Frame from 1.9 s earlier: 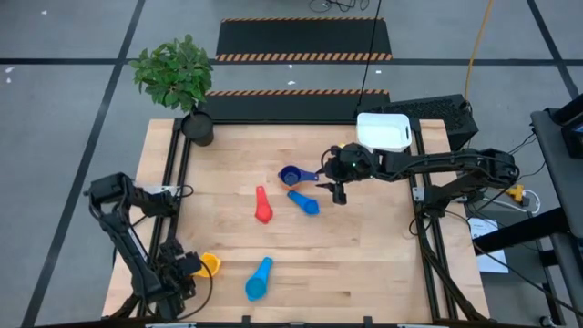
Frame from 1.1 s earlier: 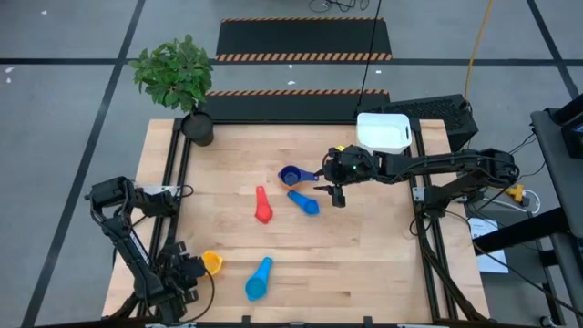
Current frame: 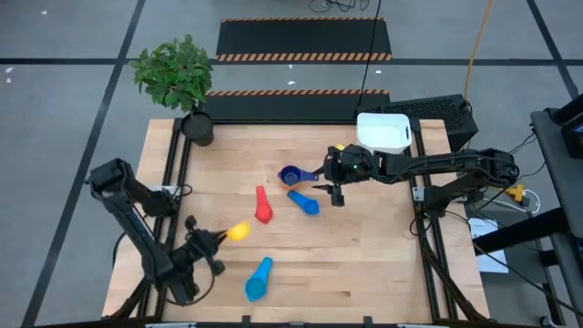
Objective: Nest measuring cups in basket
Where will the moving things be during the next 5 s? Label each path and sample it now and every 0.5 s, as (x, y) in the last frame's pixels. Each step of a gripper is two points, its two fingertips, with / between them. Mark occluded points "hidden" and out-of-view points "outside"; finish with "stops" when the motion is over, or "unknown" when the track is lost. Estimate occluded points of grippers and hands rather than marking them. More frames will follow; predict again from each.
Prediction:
yellow measuring cup: (235, 233) (235, 192) (236, 167) (247, 168) (267, 168) (279, 167) (281, 168) stops
robot's left gripper: (229, 231)/(229, 231) (238, 190)/(239, 190) (245, 173)/(246, 173) (256, 175)/(256, 175) (282, 180)/(282, 180) (288, 177)/(288, 178) (291, 178)/(292, 178) stops
robot's right gripper: (312, 186)/(311, 175) (302, 185)/(302, 172) (302, 189)/(305, 177) (295, 197)/(298, 193) (278, 202)/(280, 202) (283, 195)/(285, 194) (286, 197)/(286, 197) stops

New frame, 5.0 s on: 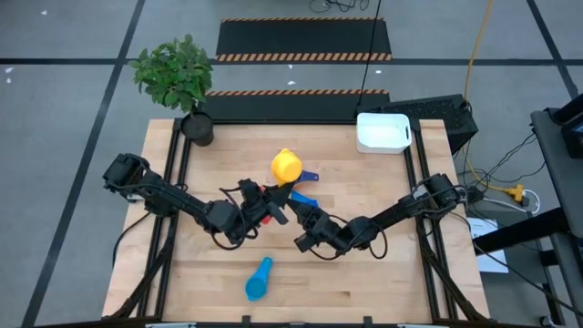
yellow measuring cup: (285, 169) (287, 169) (285, 169) (283, 169) (286, 167) (308, 155) (330, 142) (320, 145) (306, 148) (298, 147) (294, 149)
robot's left gripper: (294, 179)/(294, 180) (295, 181)/(296, 181) (289, 178)/(294, 185) (284, 186)/(292, 199) (283, 189)/(292, 201) (264, 187)/(273, 197) (254, 183)/(262, 190) (255, 176)/(263, 183) stops
robot's right gripper: (287, 198)/(288, 198) (288, 197)/(288, 197) (289, 197)/(289, 197) (295, 192)/(295, 192) (298, 192)/(298, 192) (320, 185)/(320, 185) (345, 171)/(345, 171) (340, 171)/(340, 171) (330, 169)/(330, 169) (322, 164)/(322, 164) (315, 161)/(315, 161)

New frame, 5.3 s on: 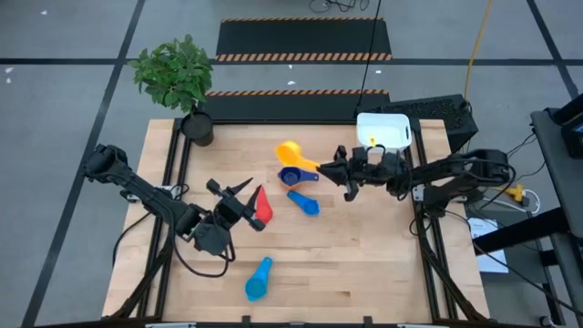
yellow measuring cup: (293, 156) (294, 159) (290, 166) (285, 173) (283, 174) (285, 173) (287, 172) (289, 171) stops
robot's right gripper: (317, 167)/(317, 167) (314, 169)/(314, 169) (313, 175)/(313, 175) (304, 178)/(304, 178) (301, 178)/(301, 178) (303, 177)/(303, 177) (303, 176)/(303, 176) (305, 176)/(305, 176) (309, 175)/(309, 175) (309, 174)/(310, 172) (311, 171)/(312, 168)

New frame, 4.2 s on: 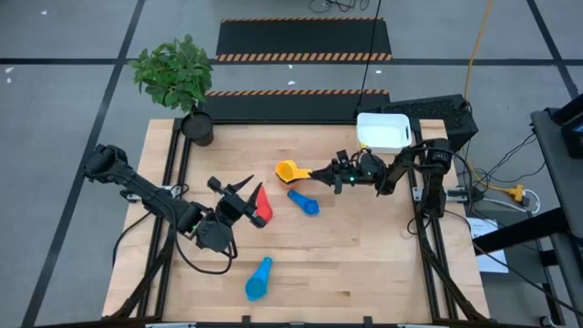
robot's right gripper: (309, 174)/(309, 173) (310, 173)/(310, 170) (311, 170)/(313, 166) (302, 173)/(304, 166) (290, 175)/(290, 175) (291, 165)/(291, 165) (290, 166)/(290, 166) (289, 167)/(289, 167) (289, 166)/(289, 166) (300, 174)/(300, 174) (311, 184)/(311, 184)

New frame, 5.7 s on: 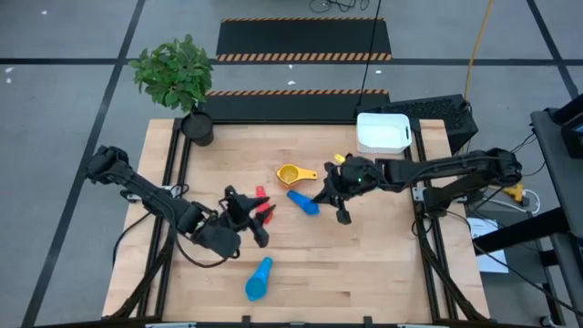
robot's left gripper: (271, 198)/(276, 205) (295, 240)/(300, 247) (270, 266)/(278, 271) (251, 266)/(261, 272) (248, 266)/(264, 274) (248, 267)/(263, 275) (250, 272)/(265, 280) (252, 273)/(263, 282) (254, 274)/(262, 281) stops
robot's right gripper: (312, 202)/(312, 202) (321, 229)/(321, 229) (338, 265)/(338, 265) stops

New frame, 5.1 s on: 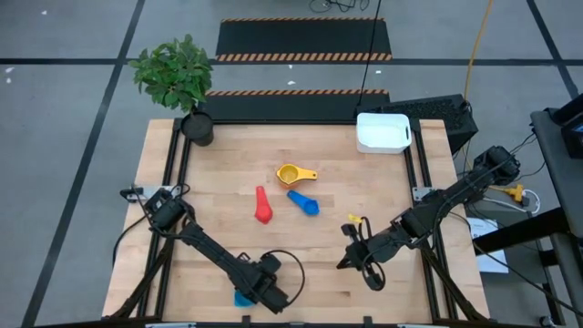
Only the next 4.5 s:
light blue measuring cup: (251, 290) (251, 290) (265, 284) (278, 278) (283, 276) (281, 282) stops
robot's left gripper: (258, 275)/(264, 282) (260, 274)/(266, 282) (274, 268)/(278, 277) (295, 267)/(296, 278) (300, 266)/(300, 278) (299, 272)/(299, 283) stops
robot's right gripper: (338, 267)/(338, 267) (337, 266)/(337, 266) (333, 270)/(332, 269) (317, 263)/(315, 257) (307, 270)/(306, 267) (298, 272)/(297, 274) (298, 276)/(297, 276) (298, 278)/(297, 278) (298, 285)/(297, 285) (296, 284)/(296, 284)

